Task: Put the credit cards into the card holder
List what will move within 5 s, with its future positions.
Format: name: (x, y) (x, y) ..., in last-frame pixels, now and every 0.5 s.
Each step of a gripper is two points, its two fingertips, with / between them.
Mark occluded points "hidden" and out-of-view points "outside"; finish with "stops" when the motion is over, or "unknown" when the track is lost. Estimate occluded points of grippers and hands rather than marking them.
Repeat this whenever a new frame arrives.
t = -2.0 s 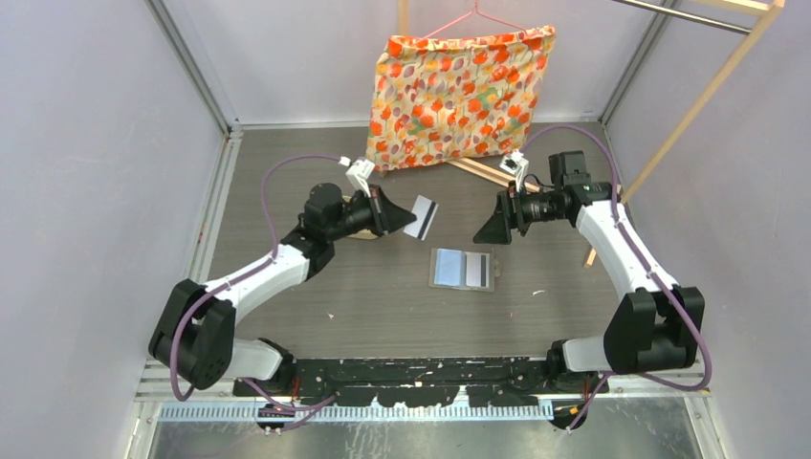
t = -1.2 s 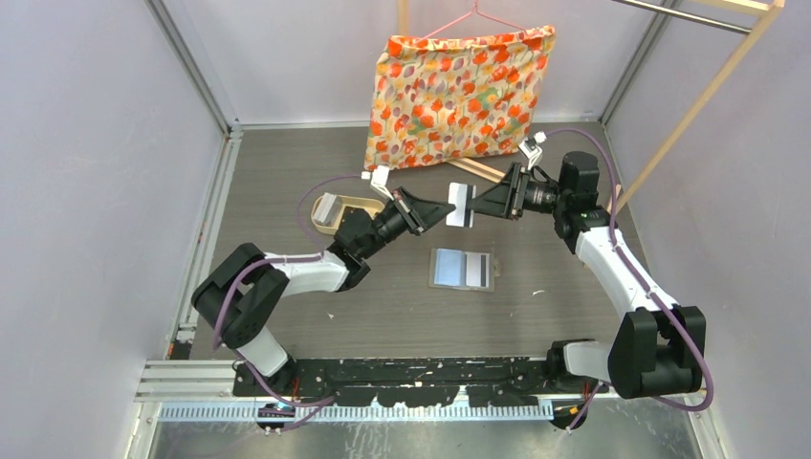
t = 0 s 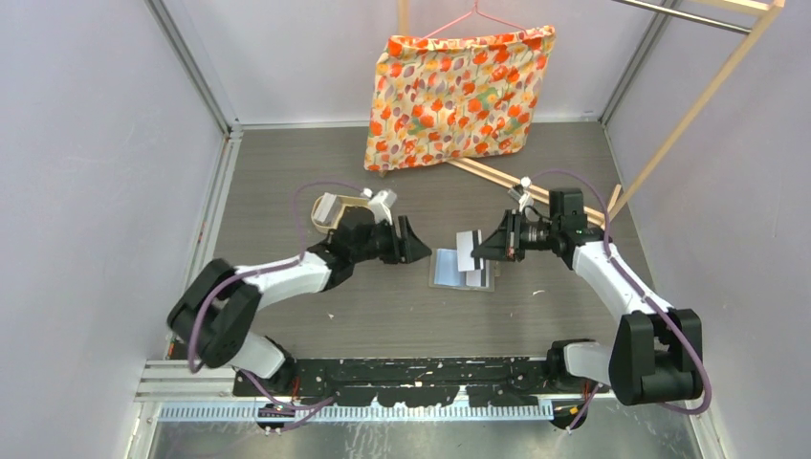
white card with black stripe: (469, 250) (470, 264) (472, 268) (472, 269) (472, 269) (470, 269) (470, 268) (468, 265) (465, 263) stops
robot's left gripper: (416, 251)/(431, 251) (418, 270)/(436, 271) (421, 267)/(442, 270) (425, 266)/(443, 268) (428, 266)/(444, 267) stops
robot's right gripper: (473, 254)/(473, 254) (473, 267)/(473, 267) (475, 271)/(475, 271) (476, 272)/(476, 272) (475, 271)/(475, 271) (473, 271)/(473, 271) (473, 271)/(473, 271) (470, 269)/(470, 269) (469, 265)/(470, 266) (463, 269)/(465, 271) (462, 271)/(464, 272)

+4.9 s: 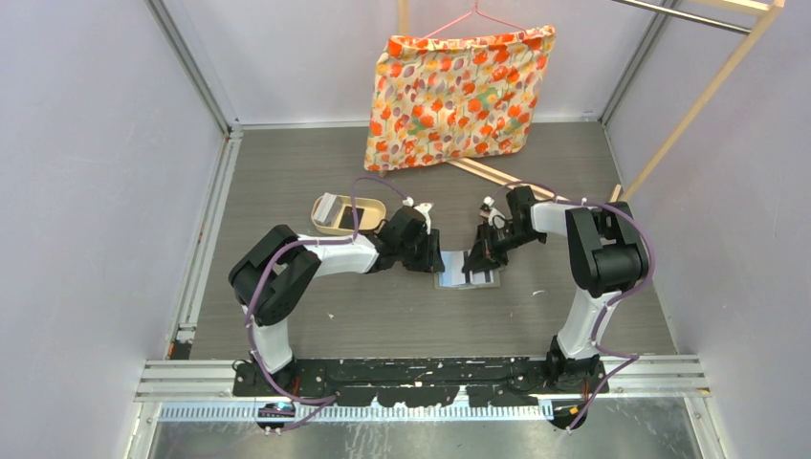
robot's left gripper: (434, 268)/(444, 270) (434, 269)/(445, 270) (434, 270)/(444, 271) (430, 274)/(440, 275) (429, 274)/(439, 275) (427, 275)/(437, 276) (427, 275)/(437, 276) (433, 274)/(442, 275) (435, 274)/(444, 275) (422, 264)/(434, 266) (406, 250)/(430, 249)
robot's right gripper: (463, 271)/(465, 272) (461, 269)/(468, 271) (462, 269)/(472, 271) (459, 274)/(473, 272) (456, 276)/(469, 271) (459, 272)/(470, 269) (471, 265)/(471, 265) (471, 267)/(471, 267) (468, 269)/(468, 269) (474, 257)/(477, 256) (470, 248)/(476, 247)

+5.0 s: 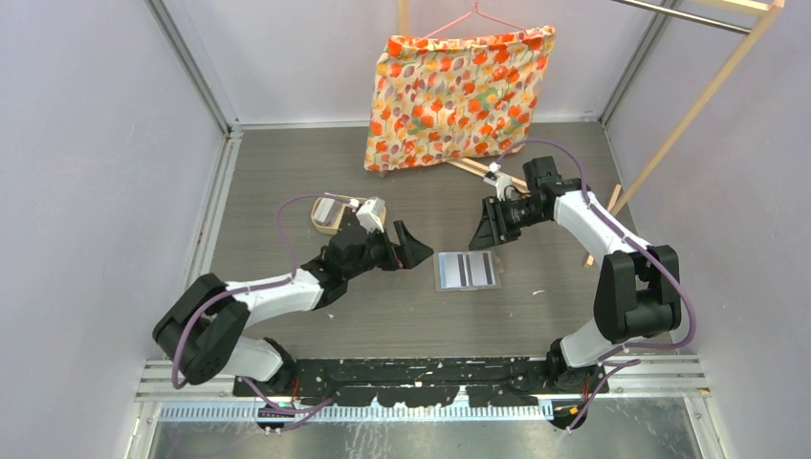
robot's left gripper: (409, 252)/(432, 250) (441, 253)/(462, 253) (436, 263)/(453, 264) (436, 268)/(452, 268) (438, 269)/(451, 268) (436, 269)/(450, 267) (437, 269)/(448, 268) (446, 268)/(455, 267) stops
robot's right gripper: (469, 248)/(476, 247) (473, 262)/(477, 262) (470, 263)/(473, 263) (467, 263)/(472, 264) (468, 267)/(470, 268) stops

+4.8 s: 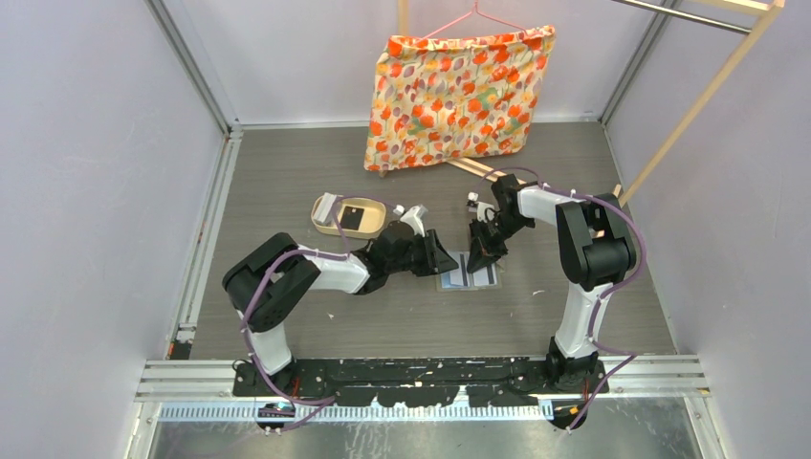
white card with black stripe: (457, 269) (457, 269) (457, 269) (458, 269) (461, 269) (462, 268) (464, 268) (463, 268) (462, 269) (469, 268) (478, 268)
robot's left gripper: (449, 266)/(457, 264) (444, 265)/(454, 264) (440, 265)/(451, 264) (445, 267)/(456, 266) (450, 269)/(454, 268) (454, 267)/(457, 266) (457, 267)/(463, 266) (459, 270)/(465, 269) (458, 271)/(462, 270) (468, 269)/(477, 268) (478, 276)/(488, 275)
robot's right gripper: (468, 271)/(469, 271) (468, 271)/(469, 271) (468, 271)/(469, 271) (468, 271)/(469, 271) (469, 267)/(472, 267) (481, 253)/(484, 253) (478, 264)/(479, 264) (470, 271)/(470, 271) (477, 262)/(477, 262) (489, 247)/(490, 247) (496, 243)/(497, 243)

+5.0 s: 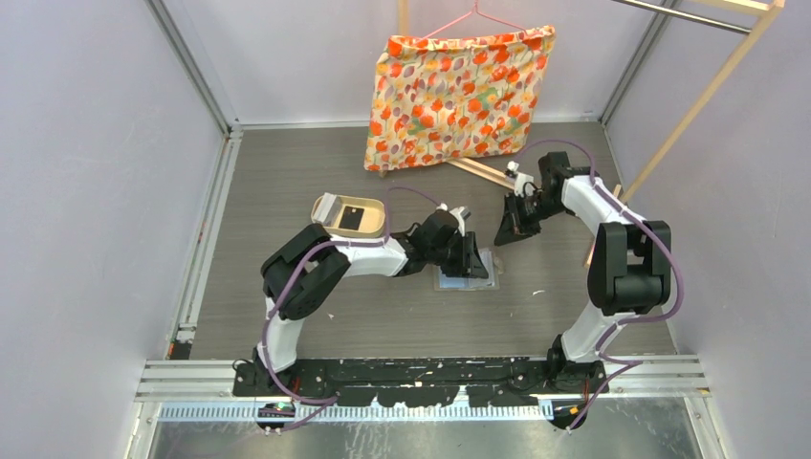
robot's left gripper: (478, 276)/(488, 275) (470, 263)/(481, 264) (459, 264)/(469, 264) (458, 263)/(468, 264) (407, 209)/(430, 213) (327, 181)/(365, 192) (316, 189)/(349, 203) (313, 194)/(341, 207) (314, 198)/(338, 209) stops
robot's right gripper: (496, 243)/(496, 243) (484, 252)/(484, 252) (486, 270)/(487, 270) (484, 266)/(486, 266) (486, 236)/(491, 232) (479, 235)/(488, 222) (494, 235)/(504, 226) stops

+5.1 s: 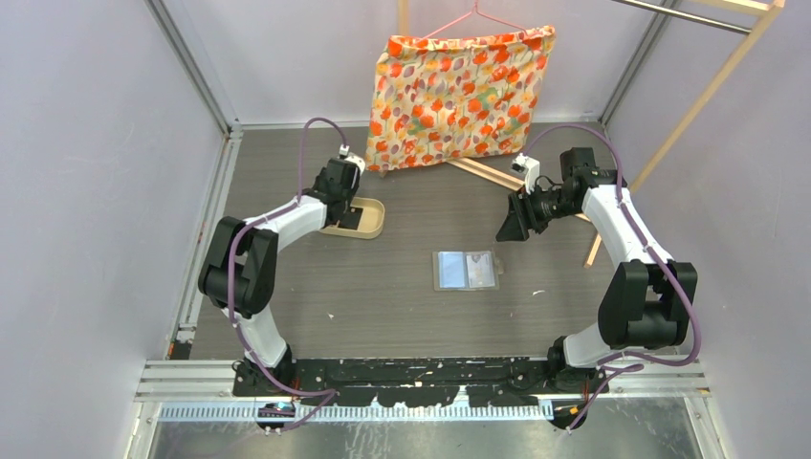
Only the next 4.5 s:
robot's left gripper: (316, 200)/(332, 207) (317, 199)/(331, 206) (319, 200)/(329, 205) (320, 200)/(329, 203) (324, 200)/(328, 201) (331, 202)/(332, 203) (335, 192)/(336, 193) (371, 198)/(372, 199) (430, 236)/(431, 237) (447, 235)/(448, 236)
robot's right gripper: (498, 237)/(508, 229) (498, 238)/(507, 230) (498, 239)/(507, 232) (498, 240)/(507, 232) (497, 240)/(507, 232) (498, 240)/(507, 233) (497, 242)/(507, 234) (491, 239)/(497, 232) (471, 245)/(474, 241) (467, 246)/(470, 245)

